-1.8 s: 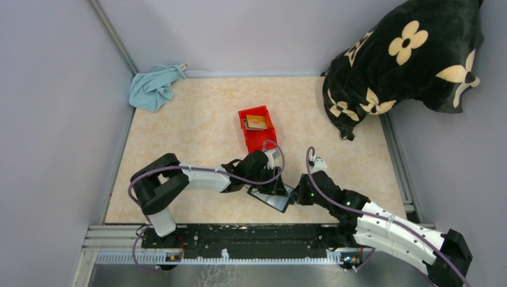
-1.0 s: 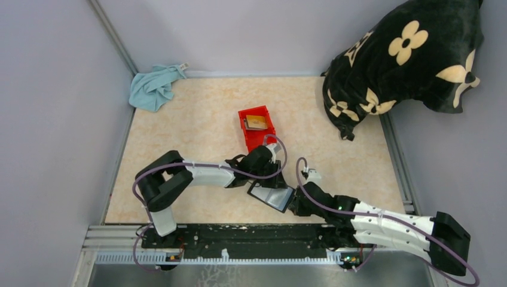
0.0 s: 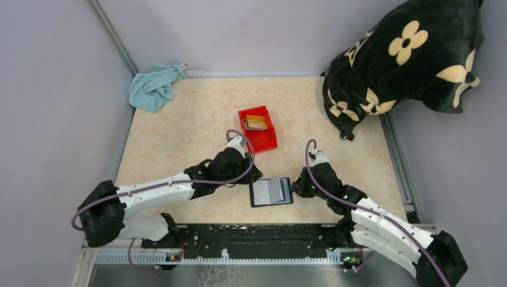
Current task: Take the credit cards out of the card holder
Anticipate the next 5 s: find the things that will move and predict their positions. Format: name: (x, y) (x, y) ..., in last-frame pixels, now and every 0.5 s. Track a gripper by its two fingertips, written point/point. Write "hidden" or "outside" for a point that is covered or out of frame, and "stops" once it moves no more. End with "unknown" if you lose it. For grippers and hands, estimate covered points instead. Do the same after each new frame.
black credit card: hidden hidden hidden (276, 191) (276, 191) (276, 190) (274, 191) (274, 191) (262, 185) (250, 174) (248, 163)
robot's left gripper: (257, 173)/(261, 173) (251, 175)/(256, 175) (244, 172)/(252, 172) (260, 187)/(262, 187) (264, 193)/(268, 192) (264, 194)/(271, 193) (267, 194)/(270, 193) (269, 194)/(269, 194) (260, 189)/(260, 189) (244, 177)/(244, 177) (245, 168)/(245, 168)
robot's right gripper: (292, 186)/(292, 186) (280, 191)/(280, 191) (265, 194)/(265, 194) (270, 180)/(271, 180) (283, 184)/(284, 184) (286, 190)/(286, 190) (283, 191)/(283, 191) (282, 190)/(282, 190) (281, 190)/(281, 190) (279, 186)/(279, 186) (260, 178)/(267, 173)

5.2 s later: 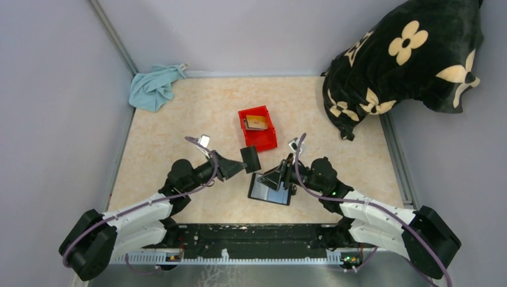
black credit card: (250, 159) (253, 159) (252, 159) (253, 172) (252, 168) (249, 154) (242, 122) (249, 111) (253, 117) hidden hidden
robot's left gripper: (246, 164)/(246, 164) (248, 164)/(248, 164) (249, 165)/(249, 165) (249, 165)/(250, 168) (250, 172)/(250, 172) (244, 142)/(244, 142) (236, 115)/(236, 115) (244, 105)/(244, 105) (253, 110)/(253, 110) stops
robot's right gripper: (258, 178)/(264, 173) (254, 174)/(258, 169) (255, 167)/(255, 167) (256, 180)/(256, 180) (257, 189)/(257, 189) (263, 178)/(271, 166) (266, 183)/(275, 174) (267, 186)/(275, 177) (268, 187)/(276, 178) (269, 190)/(277, 181) (268, 191)/(276, 183)

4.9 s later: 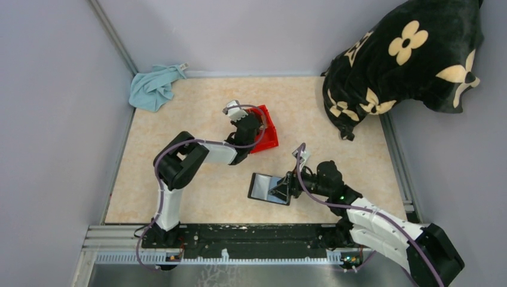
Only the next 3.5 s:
black card holder: (270, 189) (270, 189) (270, 189) (270, 189) (270, 189) (270, 189) (273, 185) (280, 182)
robot's left gripper: (251, 112)/(251, 112) (249, 113)/(253, 111) (240, 114)/(251, 108) (239, 111)/(252, 105) (221, 132)/(236, 128) (202, 155)/(221, 149) (197, 158)/(215, 152) (199, 160)/(218, 156)
robot's right gripper: (268, 191)/(277, 182) (268, 190)/(276, 182) (268, 191)/(276, 182) (271, 188)/(274, 185) (272, 189)/(272, 189) (258, 207)/(258, 207) (255, 186)/(255, 186) (253, 174)/(262, 168)

